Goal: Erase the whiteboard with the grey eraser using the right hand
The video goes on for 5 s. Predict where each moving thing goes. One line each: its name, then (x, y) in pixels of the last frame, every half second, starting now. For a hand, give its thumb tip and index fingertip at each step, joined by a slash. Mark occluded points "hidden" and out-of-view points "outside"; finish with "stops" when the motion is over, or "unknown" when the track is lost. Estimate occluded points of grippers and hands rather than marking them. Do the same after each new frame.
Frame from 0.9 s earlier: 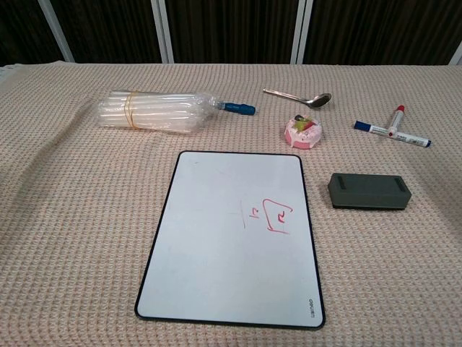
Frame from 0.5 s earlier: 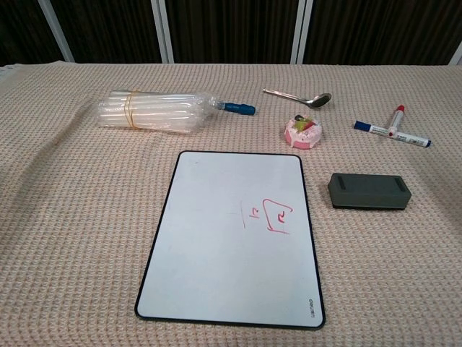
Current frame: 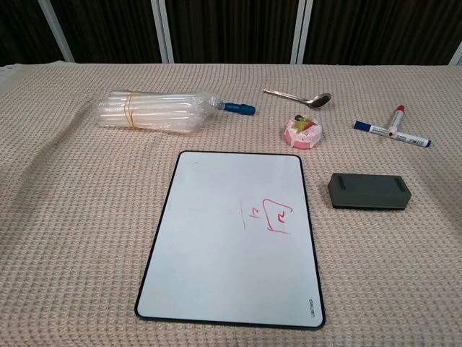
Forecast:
grey whiteboard eraser: (370, 192) (370, 192) (370, 192) (370, 192) (370, 192) (370, 192) (370, 192) (354, 181) (302, 177) (268, 189) (261, 213)
right robot hand: outside outside (461, 160)/(427, 108) (396, 201)/(359, 136) (374, 194)/(350, 154) (368, 198)/(350, 169) (364, 201)/(350, 177) (348, 190)/(335, 166) (296, 185)/(284, 162) (261, 199)/(250, 174) (255, 225)/(242, 197)

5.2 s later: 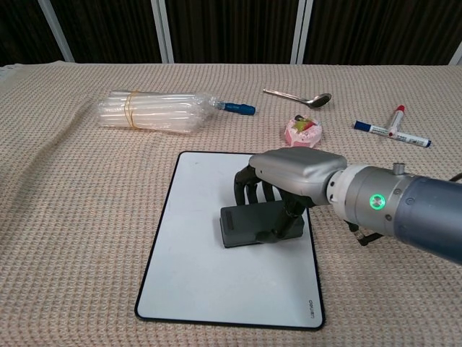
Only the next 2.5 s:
grey whiteboard eraser: (261, 223) (274, 223) (290, 193) (331, 179) (373, 185) (380, 194)
right robot hand: (256, 236)/(241, 207) (269, 236)/(254, 207) (283, 206)/(273, 178) (323, 192)/(313, 165) (369, 203)/(345, 163) (381, 220)/(341, 162)

